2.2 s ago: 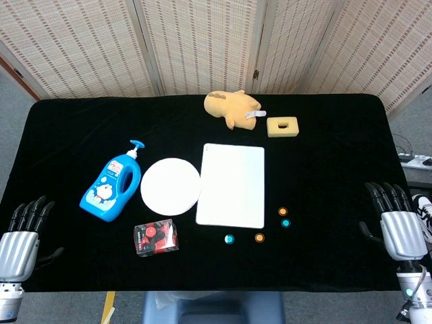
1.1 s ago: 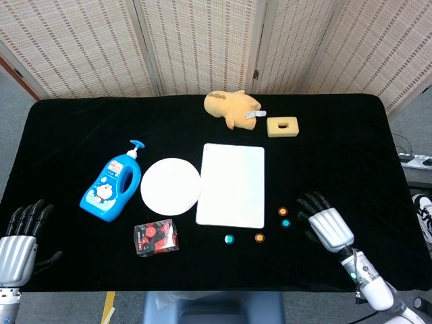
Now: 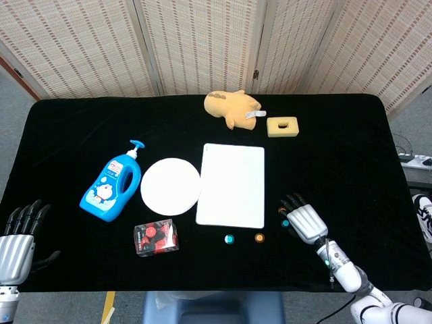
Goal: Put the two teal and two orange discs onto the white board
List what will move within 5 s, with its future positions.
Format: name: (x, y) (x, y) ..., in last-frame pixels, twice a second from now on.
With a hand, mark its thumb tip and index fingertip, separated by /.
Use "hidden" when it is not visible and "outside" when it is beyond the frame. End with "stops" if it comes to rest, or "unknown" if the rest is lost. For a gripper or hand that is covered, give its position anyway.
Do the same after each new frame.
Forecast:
teal disc: (286, 223) (286, 223) (264, 219) (238, 211) (232, 210) stops
teal disc: (229, 239) (229, 239) (229, 239) (229, 239) (229, 239) (229, 239) (229, 239) (229, 238) (240, 219) (249, 209) (244, 211)
right hand: (289, 228)/(280, 215) (289, 228)/(281, 216) (266, 224)/(259, 212) (241, 218)/(230, 202) (235, 225)/(220, 206) (236, 244)/(223, 229) (228, 242)/(218, 230) (228, 242)/(219, 229) (244, 224)/(232, 211) (252, 215)/(242, 203) (248, 216)/(238, 204)

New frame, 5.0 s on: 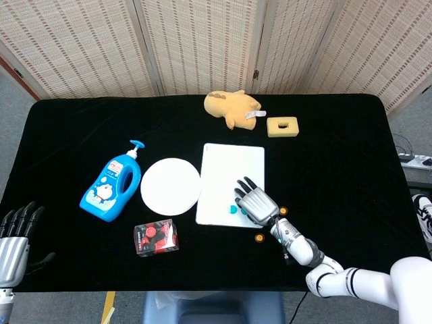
orange disc: (283, 211) (283, 211) hidden (283, 211) (283, 211) (283, 210) (271, 200) (247, 186) (232, 181) (227, 180) (227, 180)
right hand: (248, 216)/(238, 204) (249, 214)/(237, 198) (281, 212)/(271, 196) (287, 217)/(277, 200) (286, 216)/(278, 202) (287, 216)/(278, 201) (274, 206)/(266, 192) (250, 192)/(242, 179) (237, 186)/(226, 168) (242, 195)/(229, 175) (257, 221)/(245, 207)

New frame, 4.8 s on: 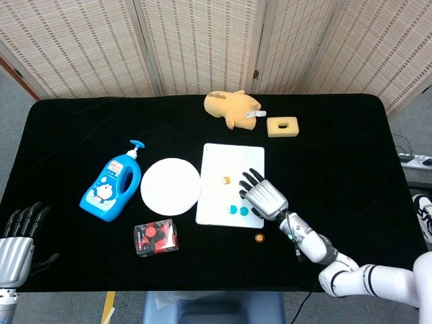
orange disc: (259, 238) (259, 238) (259, 238) hidden hidden hidden (254, 213) (243, 188) (240, 180) hidden (238, 181)
left hand: (59, 254)/(49, 207) (59, 255)/(49, 209) (58, 257)/(49, 209) (56, 257)/(47, 210) (57, 257)/(47, 211) stops
right hand: (252, 209)/(240, 194) (264, 238)/(252, 226) (263, 241)/(252, 231) (259, 240)/(248, 232) (259, 240)/(249, 232) (259, 240)/(250, 233) (257, 219)/(245, 206) (245, 193)/(235, 180) (241, 187)/(232, 171) (240, 188)/(229, 171) (240, 188)/(227, 167)

